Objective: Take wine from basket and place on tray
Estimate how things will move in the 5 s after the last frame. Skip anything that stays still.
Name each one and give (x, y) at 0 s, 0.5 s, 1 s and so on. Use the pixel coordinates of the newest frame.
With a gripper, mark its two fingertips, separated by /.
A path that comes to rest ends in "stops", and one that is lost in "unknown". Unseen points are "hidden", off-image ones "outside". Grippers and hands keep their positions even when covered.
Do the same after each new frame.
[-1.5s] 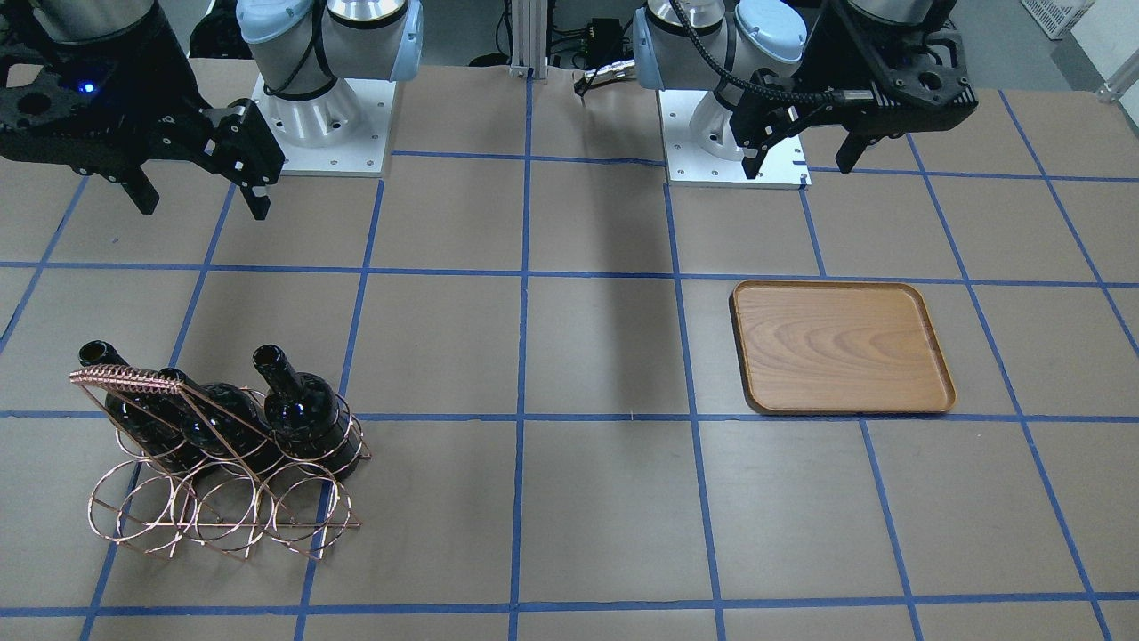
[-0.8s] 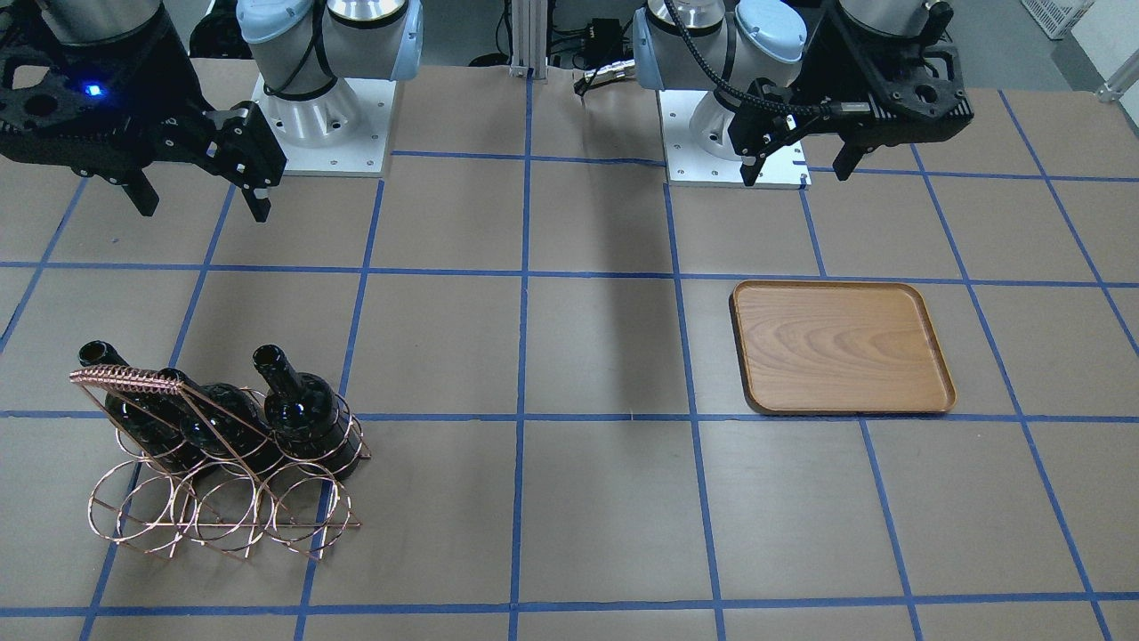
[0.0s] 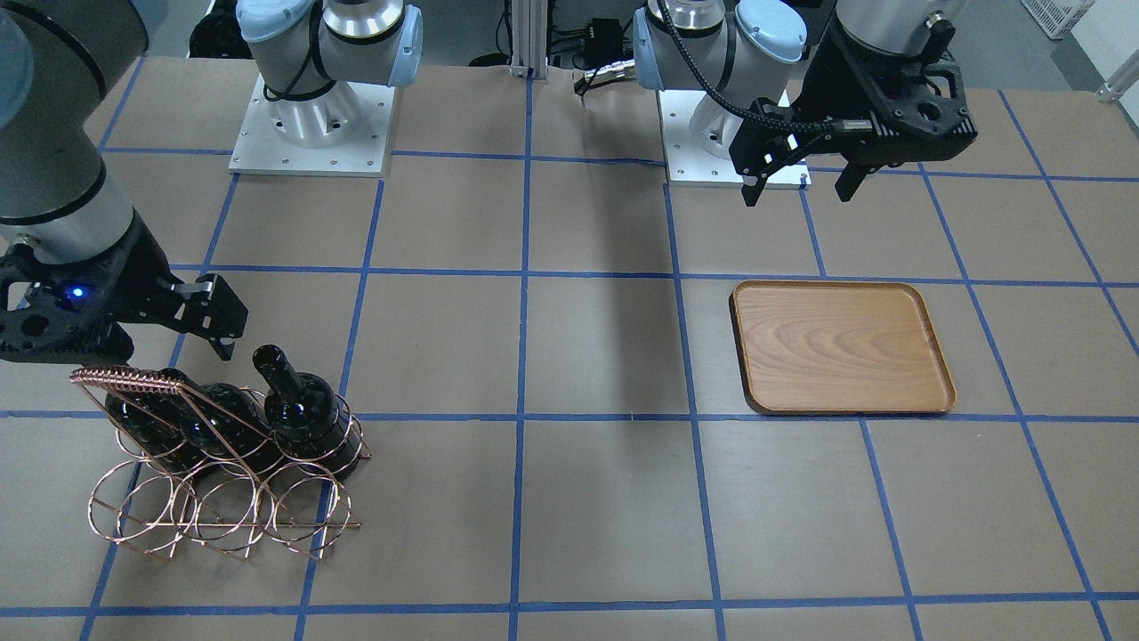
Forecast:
dark wine bottle: (226, 424) (226, 424) (226, 424) (225, 424) (222, 424) (215, 378) (222, 296) (353, 242) (458, 229) (530, 265) (602, 302)
robot's left gripper: (842, 188)/(754, 195) (842, 189)/(754, 196) (842, 190)/(754, 197) (838, 196)/(751, 204) (840, 210)/(752, 217) (841, 220)/(754, 228) (842, 220)/(755, 227) (845, 210)/(756, 217) (846, 206)/(757, 213) (854, 206)/(764, 210) (873, 209)/(783, 213)
robot's right gripper: (224, 336)/(126, 332) (231, 362)/(137, 360) (231, 375)/(144, 373) (217, 379)/(166, 378) (208, 381)/(176, 380) (175, 353)/(138, 352) (189, 226)/(150, 222) (384, 156)/(348, 150) (514, 194)/(483, 188) (598, 239)/(571, 233) (614, 257)/(590, 250)

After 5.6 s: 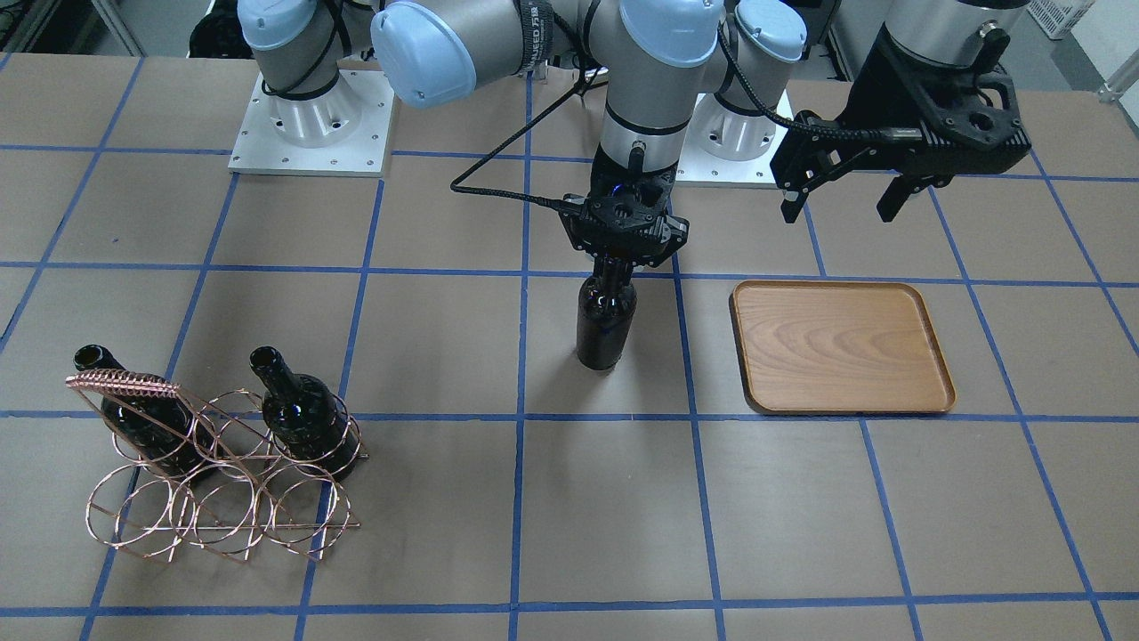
dark wine bottle: (605, 317) (605, 318) (605, 319) (605, 319) (605, 319) (643, 322) (691, 327) (786, 316) (853, 307) (873, 303) (877, 303)
robot's left gripper: (883, 209)/(793, 213) (878, 213)/(787, 216) (824, 229)/(738, 239) (717, 248)/(639, 260) (668, 248)/(600, 256) (637, 250)/(608, 252) (705, 251)/(677, 253) (865, 247)/(837, 247) (944, 222)/(918, 220) (953, 227)/(926, 225) (993, 226)/(919, 223)
robot's right gripper: (613, 266)/(589, 259) (616, 271)/(574, 259) (564, 270)/(480, 257) (394, 219)/(292, 217) (341, 200)/(236, 201) (326, 204)/(220, 205) (313, 206)/(206, 207) (281, 201)/(171, 201) (271, 200)/(161, 201) stops

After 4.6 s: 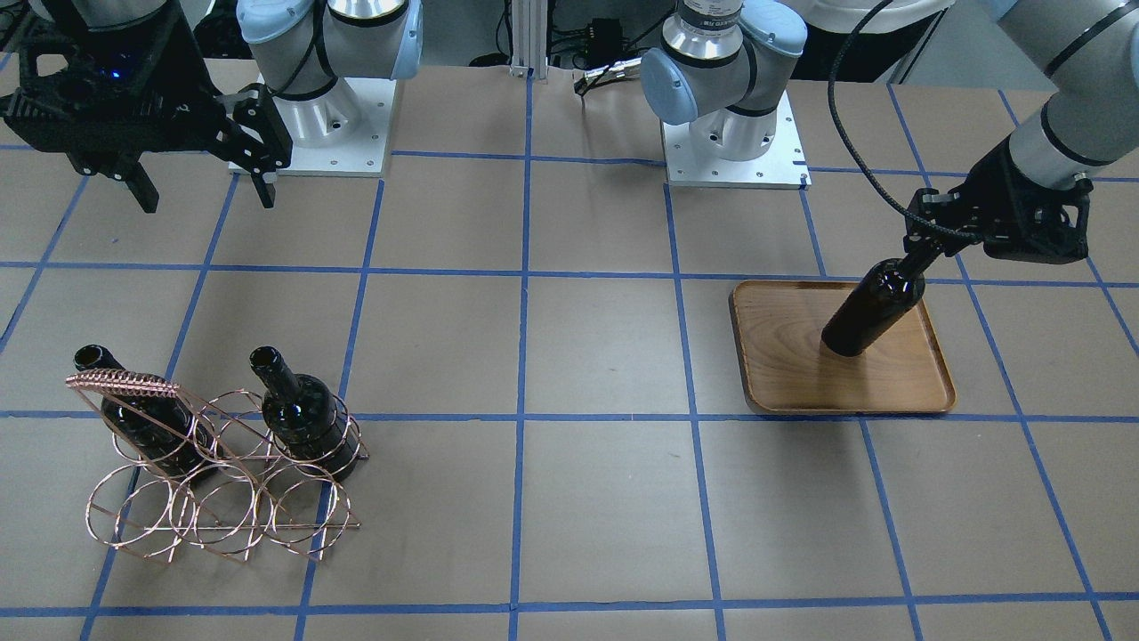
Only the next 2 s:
robot's left gripper: (959, 228)/(924, 226) (994, 225)/(918, 223) (943, 201)/(858, 208) (897, 184)/(807, 190) (892, 182)/(802, 188)

